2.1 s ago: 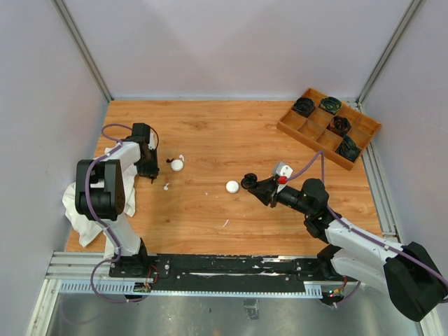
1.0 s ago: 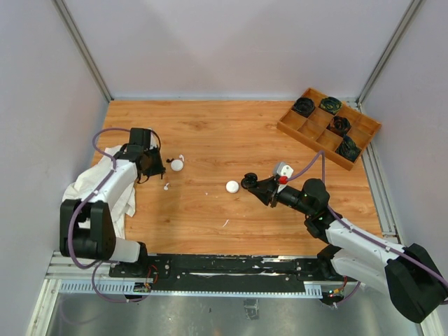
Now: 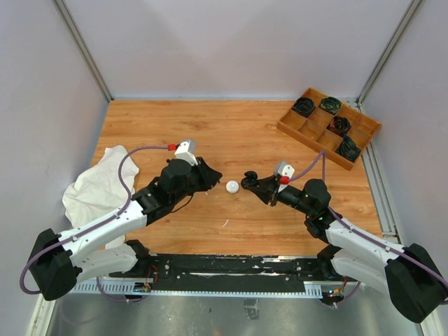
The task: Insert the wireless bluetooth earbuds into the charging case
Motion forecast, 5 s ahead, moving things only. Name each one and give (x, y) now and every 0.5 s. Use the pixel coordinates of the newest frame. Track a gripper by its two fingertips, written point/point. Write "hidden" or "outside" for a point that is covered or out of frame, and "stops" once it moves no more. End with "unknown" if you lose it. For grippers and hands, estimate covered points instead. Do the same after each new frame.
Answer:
black earbud: (219, 181) (237, 178) hidden hidden hidden hidden hidden hidden hidden hidden hidden
robot's left gripper: (217, 173)/(221, 173) (234, 170)/(237, 169) (244, 173)/(247, 172) (245, 171)/(248, 170) (247, 173)/(250, 173) (244, 173)/(253, 172) (229, 172)/(242, 171) (185, 162)/(199, 157) (159, 164)/(169, 158) (162, 160)/(169, 156) (163, 160)/(169, 156)

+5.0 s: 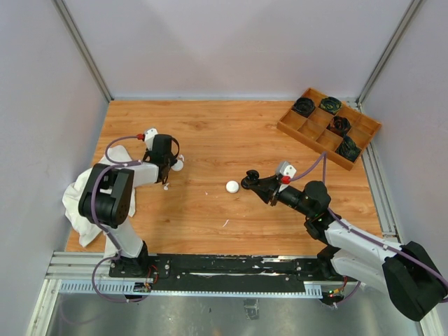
robot's left gripper: (164, 160)/(169, 157) (165, 160)/(168, 158) (163, 157)/(166, 155) (172, 162)/(175, 162) (198, 185)/(201, 187) (202, 194)/(206, 197) (197, 186)/(209, 192) (199, 191)/(213, 188) (192, 198)/(213, 190) (195, 198)/(209, 193) (196, 196)/(204, 193)

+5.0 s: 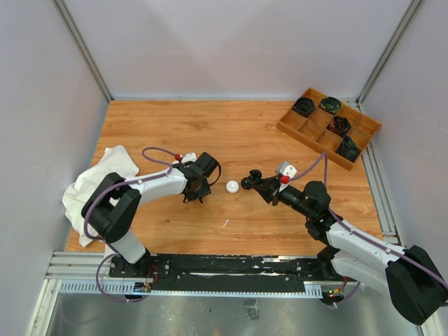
robot's left gripper: (196, 196)/(205, 193) (197, 196)/(203, 194) (199, 197)/(203, 196) (201, 199)/(204, 198) (212, 177)/(216, 177) (226, 163)/(229, 163) (244, 164)/(248, 165) (249, 166)/(253, 167) (251, 167)/(255, 169) (252, 169)/(256, 171) (252, 171)/(256, 173)

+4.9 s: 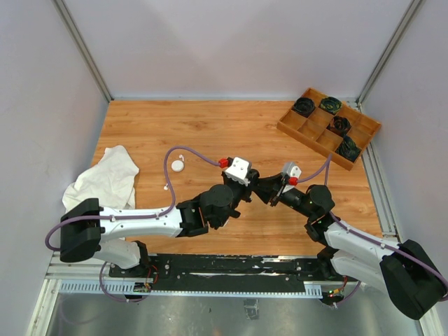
black charging case: (253, 176) (254, 178) (254, 178) (254, 178) (254, 178) (251, 179) (248, 181) (247, 182) (247, 183) (248, 184) (251, 185)
robot's left gripper: (252, 171)/(256, 172) (253, 173)/(256, 175) (253, 174)/(256, 176) (252, 178)/(259, 181) (255, 180)/(266, 185) (244, 167)/(259, 173) (237, 169)/(251, 176) (242, 177)/(252, 184) (241, 178)/(250, 186) (238, 179)/(248, 188) (214, 176)/(231, 179)
robot's right gripper: (249, 184)/(251, 179) (249, 185)/(252, 180) (249, 185)/(252, 180) (249, 186)/(252, 181) (249, 185)/(252, 181) (249, 186)/(251, 181) (243, 189)/(245, 184) (241, 192)/(242, 187) (240, 194)/(241, 189) (240, 197)/(241, 192) (252, 192)/(255, 190)

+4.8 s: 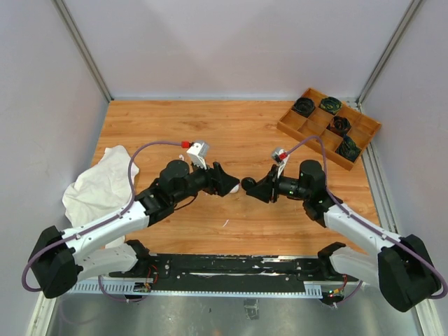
black charging case: (249, 184) (258, 186) (260, 187) (260, 187) (260, 187) (260, 187) (260, 187) (260, 187) (260, 187) (260, 187) hidden
white charging case: hidden (177, 165) hidden hidden (177, 165) (178, 166) (178, 167) (186, 179) hidden (218, 178) (225, 178)
robot's left gripper: (224, 174)/(239, 179) (197, 184)/(217, 183) (184, 183)/(205, 179) (177, 178)/(198, 172) (167, 169)/(187, 161) (168, 167)/(185, 161) (171, 166)/(183, 162) (183, 176)/(196, 174) (199, 172)/(212, 173) (208, 174)/(219, 170) (221, 178)/(228, 169)
robot's right gripper: (247, 191)/(249, 188) (258, 195)/(261, 194) (256, 193)/(260, 193) (255, 191)/(266, 193) (263, 191)/(282, 189) (266, 186)/(288, 183) (267, 185)/(288, 182) (263, 187)/(283, 182) (258, 188)/(277, 181) (244, 189)/(261, 177) (236, 183)/(253, 171)

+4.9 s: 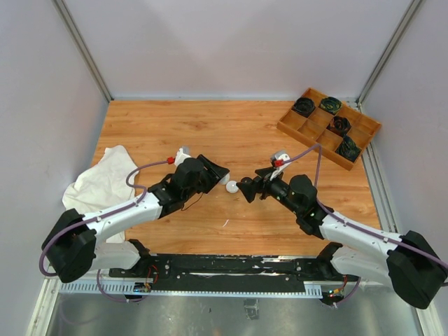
white charging case: (224, 178) (230, 177) (232, 175) (236, 174) (240, 177) (242, 183) (242, 193) (242, 200) stops
robot's left gripper: (220, 178)/(227, 169) (229, 179)/(234, 169) (229, 178)/(233, 168) (225, 176)/(233, 164) (218, 163)/(233, 165) (229, 169)/(240, 184) (238, 187)/(242, 202) (240, 199)/(241, 206) (241, 203)/(242, 209) stops
robot's right gripper: (237, 183)/(254, 171) (229, 183)/(243, 173) (230, 178)/(235, 174) (234, 178)/(238, 175) (243, 176)/(246, 172) (245, 185)/(246, 180) (245, 197)/(245, 191) (245, 204)/(245, 198) (246, 207)/(245, 202) (245, 206)/(244, 201) (244, 207)/(243, 197)

